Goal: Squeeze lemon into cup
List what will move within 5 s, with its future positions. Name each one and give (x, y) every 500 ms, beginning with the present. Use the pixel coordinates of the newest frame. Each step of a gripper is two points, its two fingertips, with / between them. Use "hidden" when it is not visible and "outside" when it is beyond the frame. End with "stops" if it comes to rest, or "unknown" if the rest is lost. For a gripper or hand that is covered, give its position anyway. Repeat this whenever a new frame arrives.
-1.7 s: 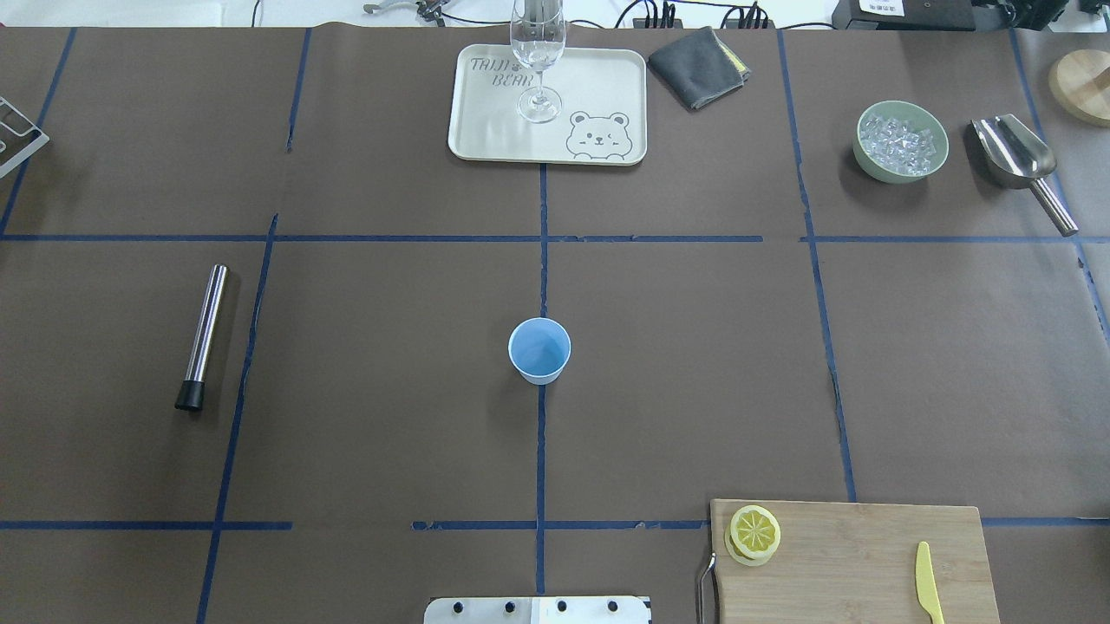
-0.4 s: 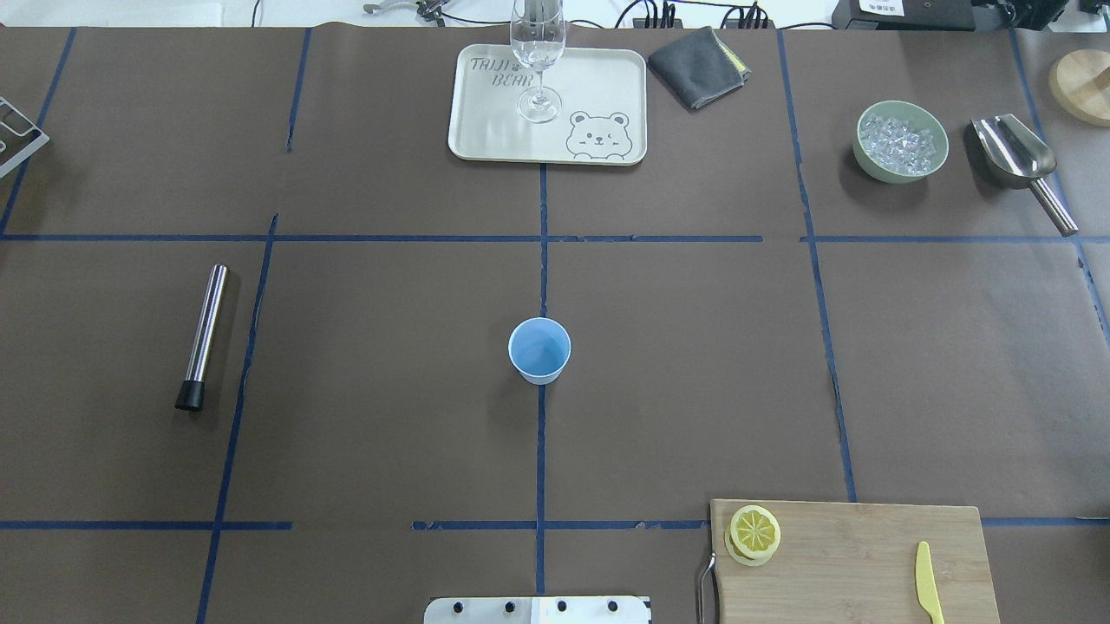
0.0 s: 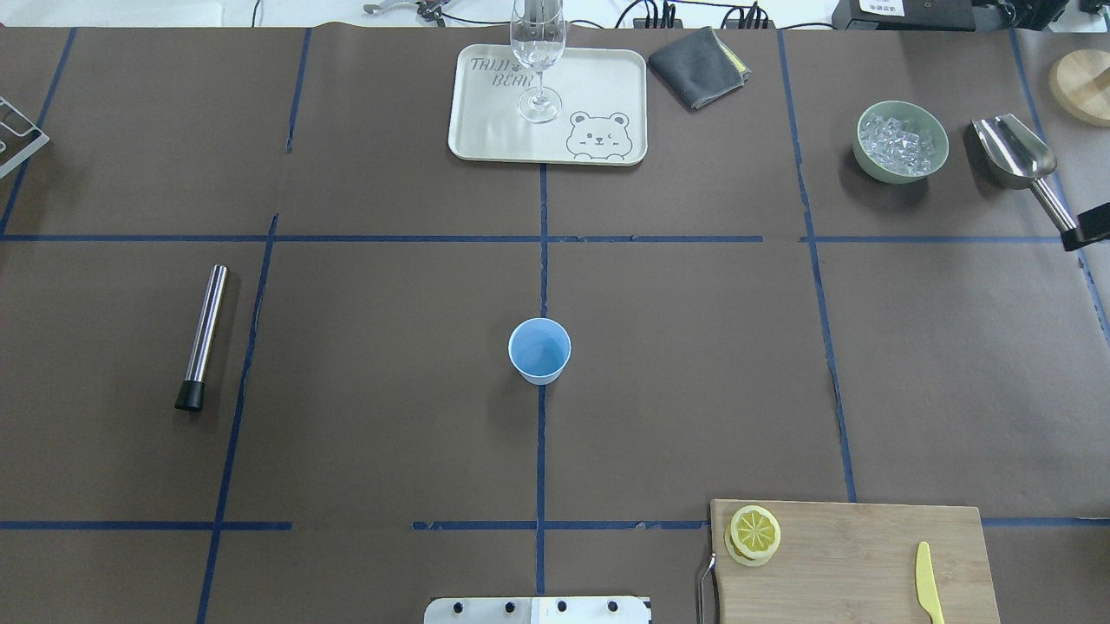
robot's left gripper: outside outside outside outside outside/(45, 211) (15, 209)/(73, 224) (28, 213)/(85, 228) stops
robot's right gripper: (1069, 245)/outside (946, 284)/(1013, 285) (840, 346)/(910, 351) (774, 424)/(844, 428) (749, 471)/(820, 474) (728, 514)/(798, 516) (717, 527)/(788, 528) (719, 529)/(789, 530) (720, 530)/(787, 531) (731, 531)/(777, 531) (734, 531)/(773, 532)

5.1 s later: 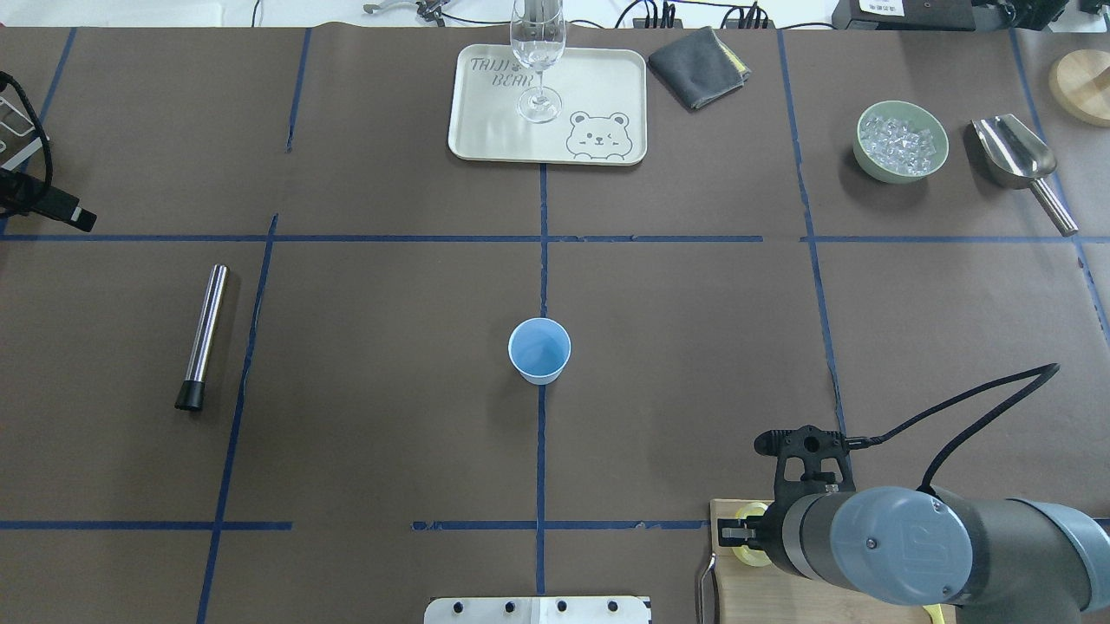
lemon slice: (756, 529) (762, 524) (763, 513) (740, 487) (696, 452) (607, 390) (562, 351) (537, 331) (539, 339) (539, 353) (539, 359)
lemon slice: (753, 536) (757, 534) (756, 527) (680, 513) (669, 511) (669, 511) hidden hidden hidden hidden hidden
robot's left gripper: (32, 208)/(89, 223) (34, 206)/(91, 222) (35, 204)/(93, 220) (37, 203)/(94, 218) (37, 202)/(95, 218) (41, 199)/(98, 214) (43, 196)/(101, 212) (43, 195)/(101, 210) (46, 193)/(103, 209) stops
robot's right gripper: (737, 531)/(770, 532) (751, 529)/(772, 529) (749, 518)/(772, 519) (721, 493)/(746, 495) (675, 452)/(700, 455) (600, 385)/(626, 389) (550, 329)/(573, 335) (530, 319)/(553, 325) (530, 325)/(560, 332) (519, 323)/(570, 335) (515, 324)/(575, 338)

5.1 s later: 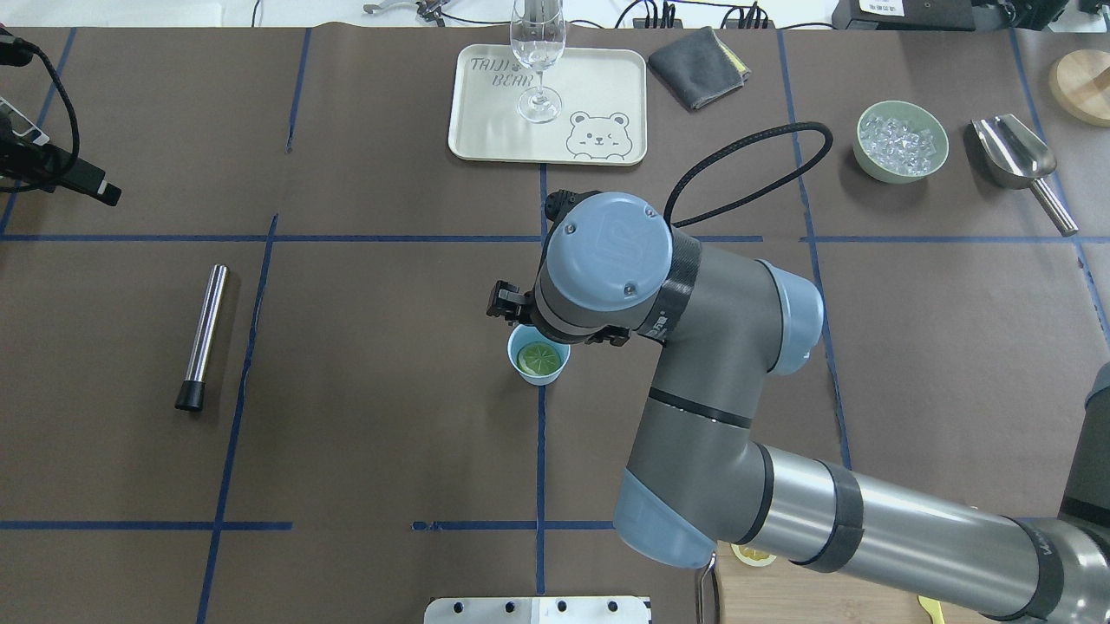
steel muddler with black tip: (203, 338) (203, 338) (203, 338) (203, 338) (203, 338) (203, 338) (203, 336) (201, 329) (187, 243) (240, 190) (321, 156)
robot's left gripper: (58, 185)/(116, 199) (108, 205)/(168, 214) (138, 240)/(204, 244) (167, 285)/(230, 289) (177, 301)/(238, 306) (178, 306)/(237, 311) (191, 310)/(229, 313) (204, 304)/(223, 306) (182, 217)/(202, 220) (207, 126)/(231, 131) (312, 122)/(335, 131)
robot's right gripper: (519, 320)/(585, 335) (623, 264)/(699, 268) (803, 192)/(879, 181) (965, 162)/(1039, 146) (1000, 170)/(1074, 157) (1016, 189)/(1091, 178) (1022, 187)/(1097, 176) (1028, 184)/(1103, 174) (1065, 198)/outside (1087, 215)/outside (1108, 223)/outside

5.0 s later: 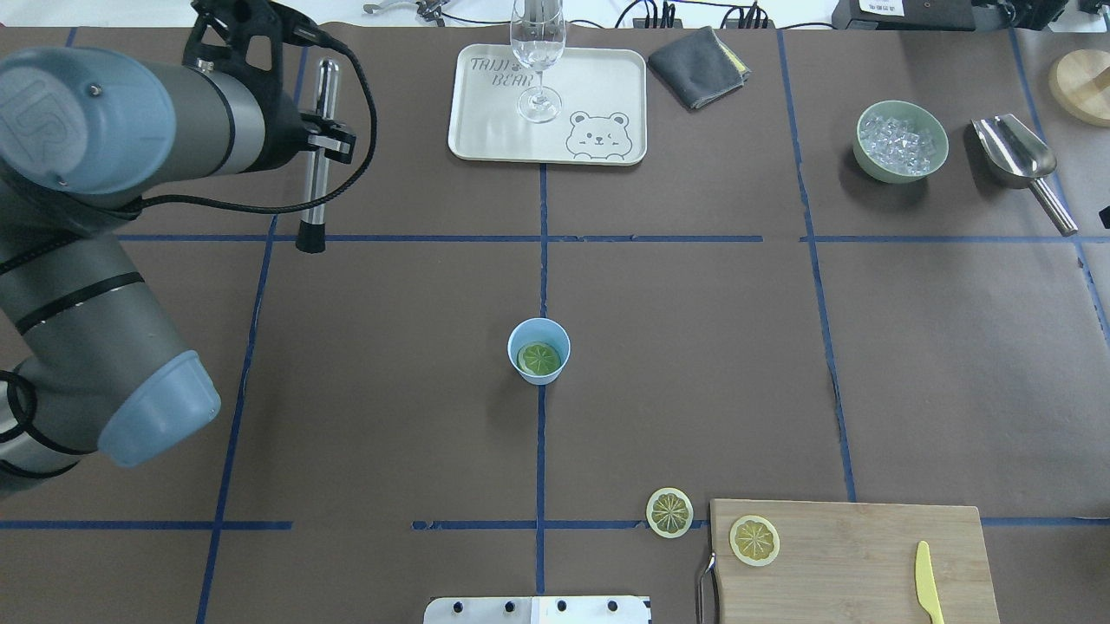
steel muddler with black tip: (321, 156) (396, 151) (444, 156) (471, 170) (488, 199) (504, 228) (510, 237) (521, 269) (527, 289) (529, 301) (529, 311)
robot's left gripper: (312, 122)/(335, 131) (389, 116)/(413, 121) (435, 124)/(460, 127) (455, 143)/(480, 145) (473, 179)/(497, 181) (494, 207)/(518, 212) (502, 220)/(525, 227) (511, 252)/(534, 260) (516, 268)/(539, 275) (516, 277)/(538, 284) (516, 288)/(537, 295)
robot's right gripper: (1108, 223)/outside outside outside outside outside outside stops

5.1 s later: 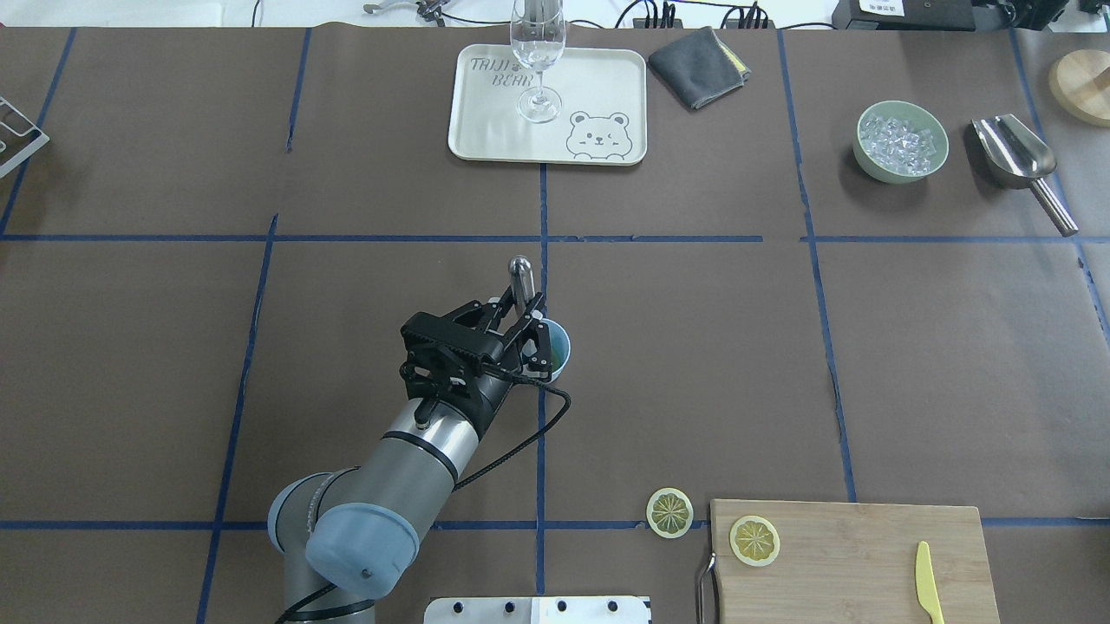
steel muddler with black tip: (529, 314) (538, 302) (526, 257) (503, 215) (430, 220) (360, 237) (291, 272) (223, 297) (168, 316) (134, 331) (118, 335)
robot's left gripper: (517, 289)/(538, 297) (525, 280)/(547, 288) (528, 241)/(552, 251) (498, 181)/(520, 193) (429, 179)/(451, 193) (370, 213)/(392, 227) (296, 231)/(316, 243) (231, 255)/(251, 263) (172, 289)/(193, 293) (126, 302)/(147, 305) (114, 307)/(135, 309)

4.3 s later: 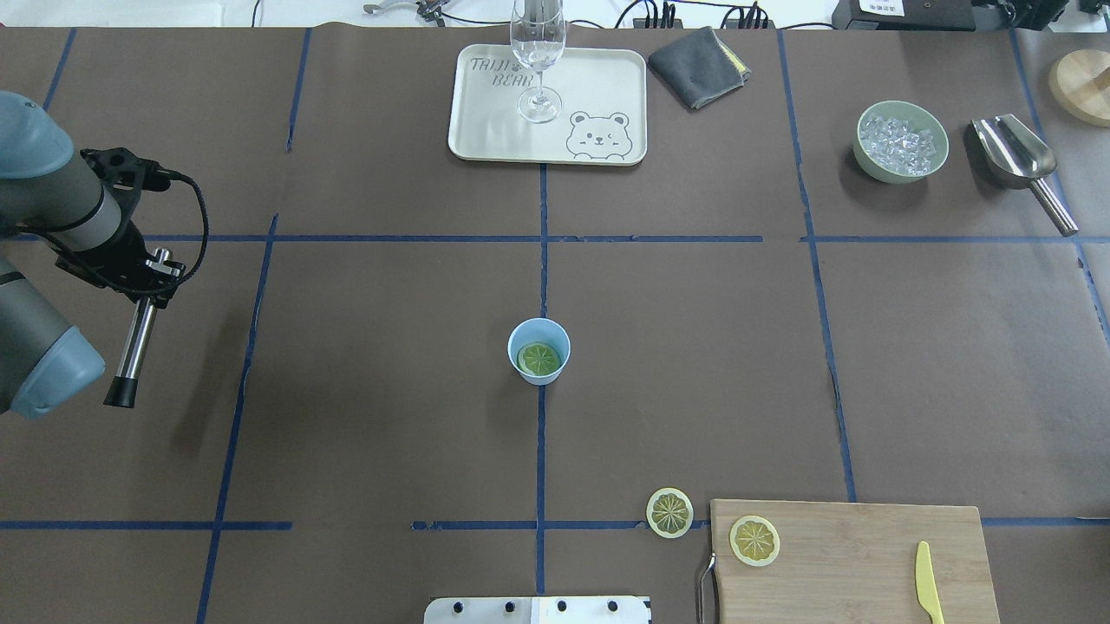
steel muddler with black tip: (141, 329) (125, 333) (109, 337) (92, 343) (78, 343) stops
robot's left gripper: (143, 297)/(164, 301) (115, 307)/(137, 309) (111, 307)/(132, 309) (94, 316)/(114, 320) (76, 316)/(97, 319) (63, 314)/(100, 319) (30, 284)/(102, 293) outside/(59, 189) outside outside outside

